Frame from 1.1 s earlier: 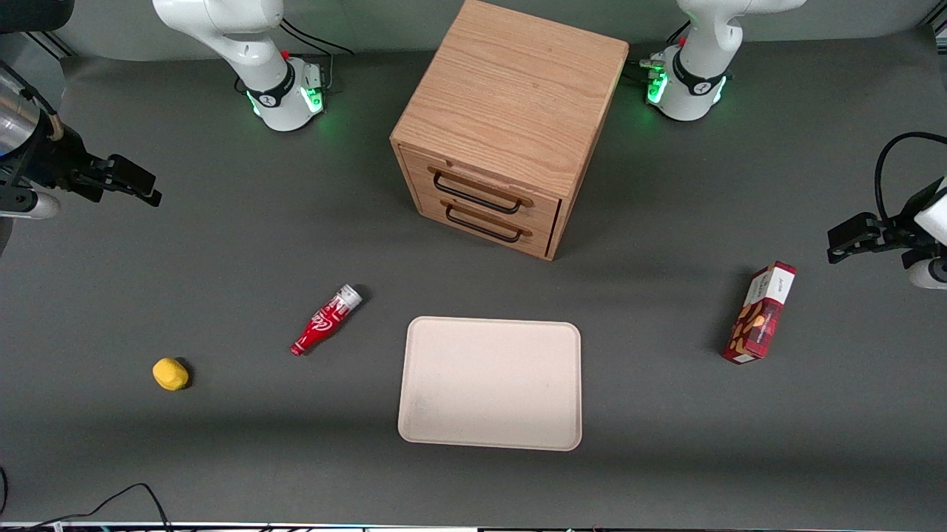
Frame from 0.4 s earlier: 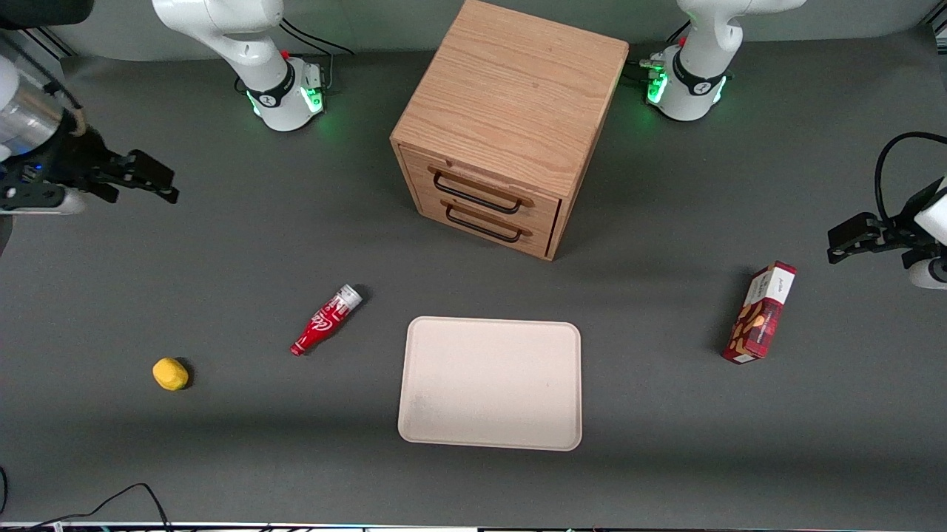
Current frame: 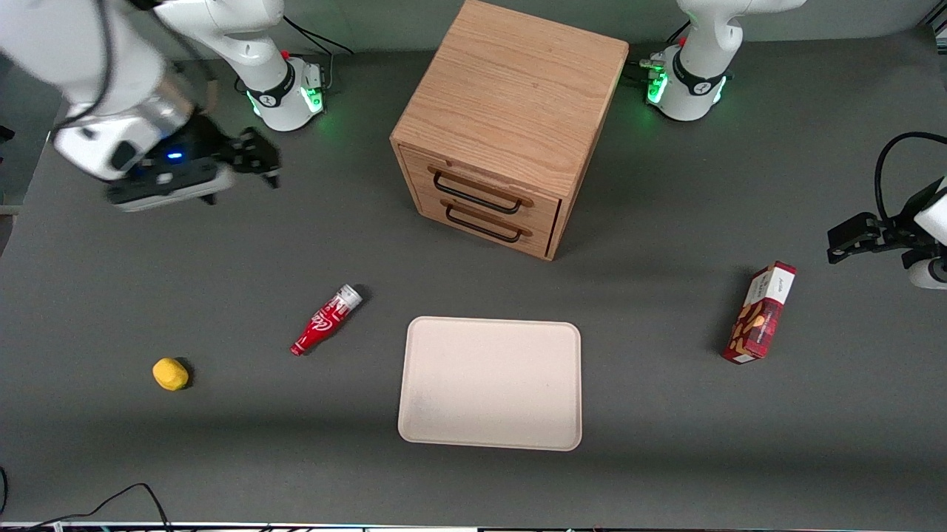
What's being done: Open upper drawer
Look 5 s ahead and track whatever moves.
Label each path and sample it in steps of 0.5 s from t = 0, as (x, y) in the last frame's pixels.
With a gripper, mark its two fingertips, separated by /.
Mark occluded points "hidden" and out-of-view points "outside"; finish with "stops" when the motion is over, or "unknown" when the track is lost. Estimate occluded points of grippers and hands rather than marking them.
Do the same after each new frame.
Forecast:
wooden upper drawer with black handle: (506, 132) (506, 132) (506, 132) (506, 132) (506, 132) (506, 132) (497, 151) (486, 176) (475, 201) (467, 217) (461, 231)
gripper: (215, 198)/(273, 184) (365, 188)/(412, 155) (428, 208)/(459, 168) (436, 224)/(459, 181) (449, 233)/(469, 189) (459, 242)/(476, 199) (444, 264)/(461, 221) (424, 300)/(446, 257) (413, 329)/(434, 284) (389, 355)/(414, 310) (372, 370)/(401, 327)

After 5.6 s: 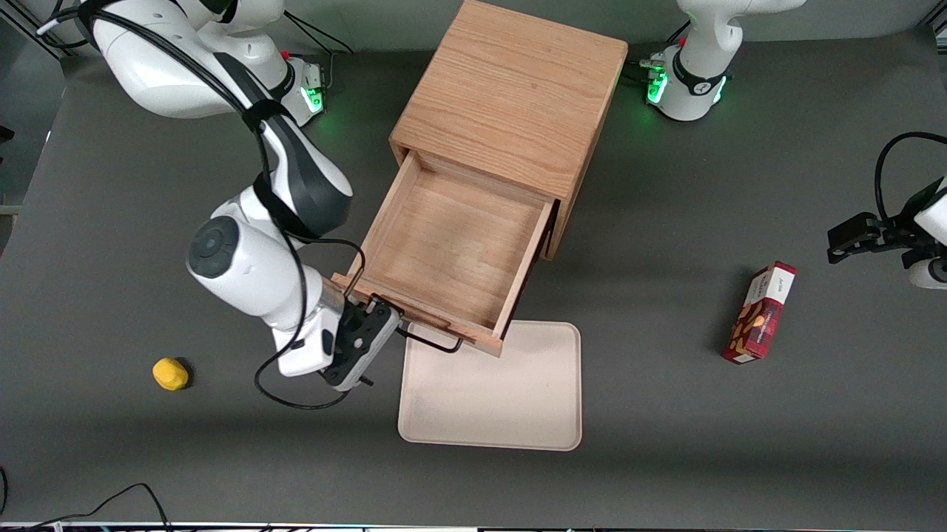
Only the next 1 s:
gripper: (370, 379)/(402, 336) (316, 377)/(356, 331) (126, 288)/(182, 262)

